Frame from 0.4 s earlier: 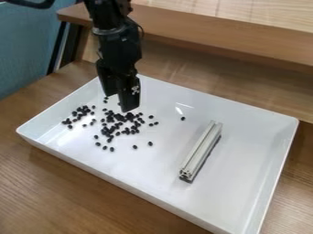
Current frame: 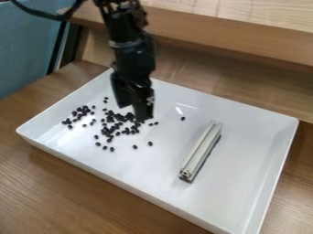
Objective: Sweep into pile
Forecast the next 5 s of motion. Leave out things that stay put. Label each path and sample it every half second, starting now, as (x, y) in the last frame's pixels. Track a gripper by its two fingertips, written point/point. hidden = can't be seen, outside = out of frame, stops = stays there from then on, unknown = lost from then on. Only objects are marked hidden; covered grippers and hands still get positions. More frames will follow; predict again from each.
silver aluminum bar: (201, 151) (201, 151) (201, 151) (200, 152) (196, 157) (185, 160) (149, 157) (142, 133) (127, 120) (105, 114) (105, 114)
black beans: (112, 122) (112, 122) (112, 122) (112, 122) (112, 122) (112, 122) (112, 122) (111, 120) (106, 115) (98, 111) (96, 111)
black robot gripper: (125, 106)/(145, 119) (144, 121)/(168, 134) (164, 136)/(191, 149) (180, 149)/(208, 161) (183, 153)/(204, 165) (178, 156)/(192, 167) (140, 156)/(154, 168) (136, 133)/(143, 143) (121, 119)/(128, 128) (99, 112)/(108, 121) (98, 113)/(109, 121)

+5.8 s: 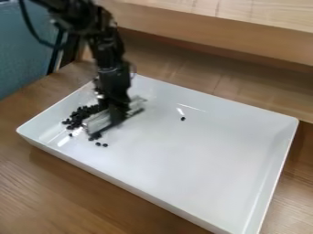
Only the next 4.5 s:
silver aluminum bar: (115, 116) (143, 117) (156, 125) (150, 141) (132, 149) (104, 137) (96, 125) (102, 127) (108, 128) (114, 130)
black robot gripper: (108, 114)/(118, 123) (136, 115)/(146, 125) (148, 123)/(159, 133) (142, 139)/(153, 149) (126, 148)/(134, 159) (99, 136)/(106, 147) (91, 125)/(98, 134) (101, 111)/(111, 122) (111, 98)/(124, 110) (121, 84)/(138, 98)

